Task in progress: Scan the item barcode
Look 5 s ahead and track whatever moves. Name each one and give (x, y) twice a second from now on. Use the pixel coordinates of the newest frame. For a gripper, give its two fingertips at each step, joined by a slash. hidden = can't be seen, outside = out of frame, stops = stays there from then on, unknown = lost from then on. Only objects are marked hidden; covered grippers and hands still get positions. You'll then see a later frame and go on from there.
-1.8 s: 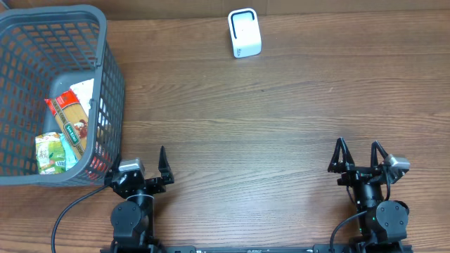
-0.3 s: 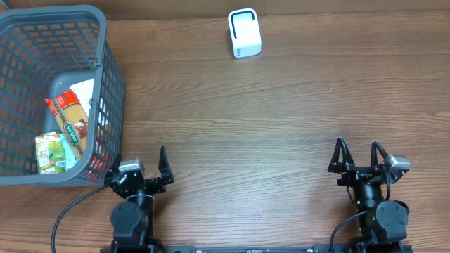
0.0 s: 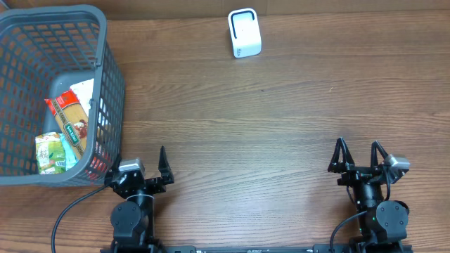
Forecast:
left gripper: (118, 148)/(162, 146) (118, 148)/(162, 146) (118, 148)/(162, 146) (118, 148)/(162, 146) (118, 148)/(162, 146) (118, 148)/(162, 146) (118, 147)/(164, 145) (87, 132)/(152, 128) (32, 106)/(104, 104) (17, 89)/(42, 105) (55, 83)/(70, 100)
right gripper: (340, 138)/(375, 141) (340, 138)/(375, 141) (340, 138)/(375, 141) (340, 138)/(375, 141) (340, 138)/(375, 141) (340, 138)/(375, 141) (339, 139)/(374, 140) (339, 141)/(376, 139) (335, 145)/(363, 136) (316, 151)/(312, 129) (313, 150)/(309, 131)

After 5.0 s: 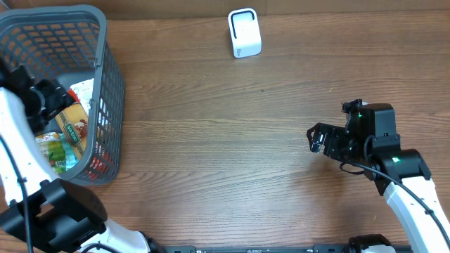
orange spaghetti packet: (79, 134) (79, 134) (80, 132) (60, 111) (63, 51) (171, 97) (237, 129) (239, 137) stops
left gripper: (55, 83)/(70, 100) (69, 130)/(87, 119) (70, 138)/(87, 129) (52, 117)/(73, 110) (51, 63)/(82, 58) (160, 108)/(184, 108) (225, 111)/(240, 120) (210, 65)/(216, 85) (145, 72)/(153, 89) (79, 79)/(90, 93) (84, 111)/(97, 101)

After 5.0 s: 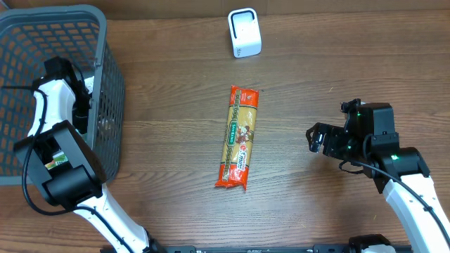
orange spaghetti packet: (239, 137) (239, 137) (239, 137) (239, 137) (239, 137) (256, 141) stops
white tube with gold cap: (95, 101) (93, 101) (138, 84) (186, 86) (217, 132) (234, 136) stops
left gripper: (84, 111)/(97, 101) (83, 108)/(96, 100) (129, 92)/(144, 89) (178, 93)/(195, 94) (209, 131)/(225, 134) (226, 138)/(243, 141) (182, 57)/(188, 80) (67, 62)/(82, 83) (56, 96)/(72, 116) (67, 140)/(84, 135) (69, 149)/(86, 140)

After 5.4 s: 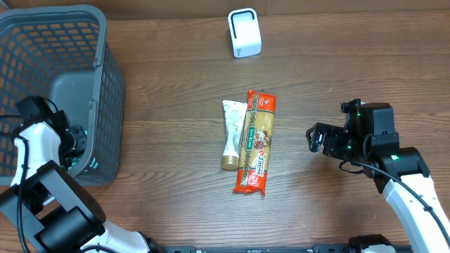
teal wipes packet: (78, 149) (118, 132) (157, 116) (203, 142) (212, 150) stops
green and yellow pouch: hidden hidden (51, 153) (51, 153) hidden hidden (51, 153) (51, 153) (53, 120) (54, 87) (77, 70)
left gripper: (70, 149)/(86, 142) (108, 129)/(125, 125) (147, 109)/(164, 107) (193, 129)/(217, 128) (150, 54)/(159, 77) (105, 78)/(117, 91) (65, 134)/(85, 126) (59, 142)/(82, 136) (54, 118)/(76, 113) (48, 94)/(69, 89) (65, 81)/(86, 78)

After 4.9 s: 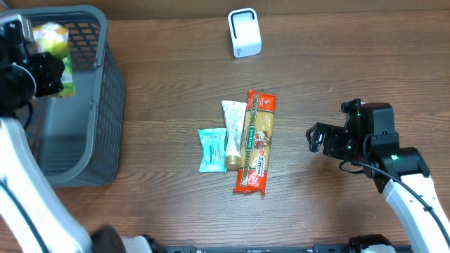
orange spaghetti packet: (257, 142) (257, 142) (257, 142) (257, 142) (257, 142) (257, 142) (257, 142) (257, 142) (255, 142) (272, 139) (302, 136)
green and yellow pouch: (55, 60) (149, 107) (174, 143) (185, 151) stops
left gripper: (44, 74)/(65, 70) (136, 108)/(155, 108) (163, 141)/(180, 141) (176, 145)/(197, 145) (184, 120)/(200, 128) (188, 74)/(188, 99) (172, 60)/(171, 93) (159, 60)/(160, 97) stops
right gripper: (312, 150)/(308, 131) (312, 150)/(308, 131) (312, 150)/(308, 131) (312, 150)/(308, 131) (311, 149)/(307, 130) (306, 145)/(298, 127) (284, 145)/(278, 126) (256, 145)/(255, 125) (255, 144)/(258, 127) (268, 143)/(277, 131) (293, 143)/(308, 138)

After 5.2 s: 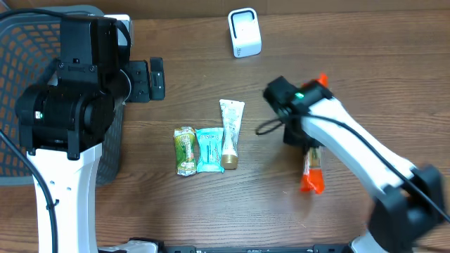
orange spaghetti packet: (314, 134) (292, 144) (285, 147) (285, 147) (285, 147) (285, 147) (285, 147) (301, 133) (312, 122) stops
right gripper: (302, 143)/(320, 141) (271, 151)/(290, 144) (253, 123)/(281, 122) (277, 107)/(307, 114) (247, 141)/(274, 146) (235, 178)/(259, 182) (244, 195)/(265, 198) (291, 163)/(309, 171) (301, 109)/(319, 123) (282, 81)/(300, 99) (274, 76)/(291, 96)

